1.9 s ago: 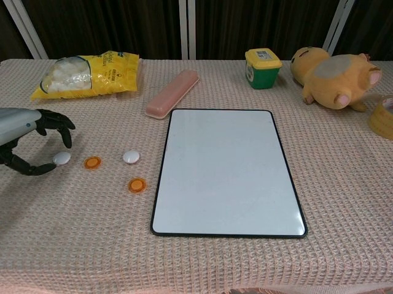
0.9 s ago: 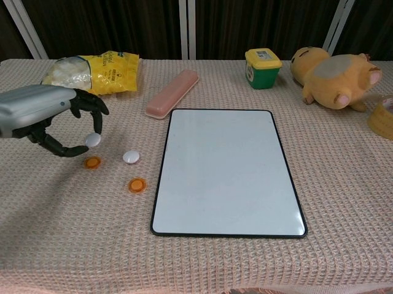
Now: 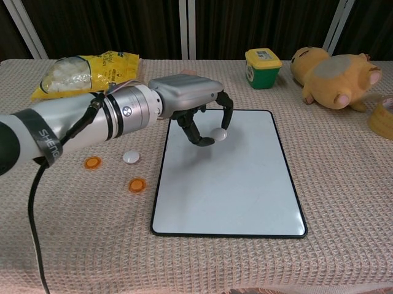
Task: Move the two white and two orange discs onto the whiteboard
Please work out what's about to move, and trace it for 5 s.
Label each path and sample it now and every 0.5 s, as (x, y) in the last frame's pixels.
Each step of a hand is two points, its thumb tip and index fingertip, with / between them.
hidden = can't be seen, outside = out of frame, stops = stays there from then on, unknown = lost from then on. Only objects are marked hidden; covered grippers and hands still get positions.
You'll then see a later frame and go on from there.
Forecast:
white disc: (219, 134) (218, 149) stops
white disc: (131, 157) (131, 157) (131, 157) (131, 157) (131, 157) (131, 156) (154, 148) (183, 146) (199, 146) stops
robot hand: (213, 141)/(224, 128) (188, 151)/(205, 121) (138, 157)/(160, 124) (120, 161)/(139, 139) (124, 165)/(136, 150) (128, 164)/(138, 151) (149, 156)/(161, 142) (178, 153)/(189, 141) (195, 153)/(205, 141) (195, 154)/(204, 142) (193, 154)/(208, 139)

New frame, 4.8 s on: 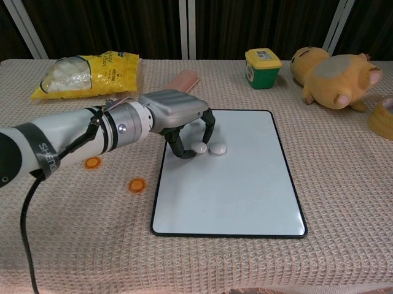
orange disc: (92, 162) (92, 162) (92, 162) (92, 162) (92, 162) (92, 163) (98, 161) (136, 151) (197, 156) (228, 171) (228, 176)
robot hand: (195, 154)/(205, 142) (177, 152)/(197, 133) (112, 147)/(134, 124) (79, 167)/(100, 142) (80, 174)/(99, 151) (82, 173)/(98, 155) (91, 169)/(104, 154) (130, 159)/(142, 145) (190, 164)/(203, 150) (203, 176)/(219, 151) (148, 184)/(172, 146)

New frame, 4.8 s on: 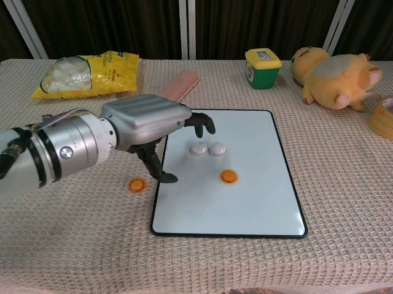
orange disc: (137, 185) (137, 185) (137, 185) (137, 185) (139, 184) (157, 177) (202, 173) (214, 171) (210, 172) (208, 174) (208, 175)
robot hand: (176, 179)/(200, 137) (106, 193)/(131, 160) (124, 196)/(141, 174) (129, 194)/(143, 177) (134, 192)/(146, 176) (151, 186)/(165, 170) (196, 181)/(209, 166) (208, 178)/(221, 164) (204, 179)/(216, 166) (203, 180)/(217, 166) (204, 169)/(221, 151)

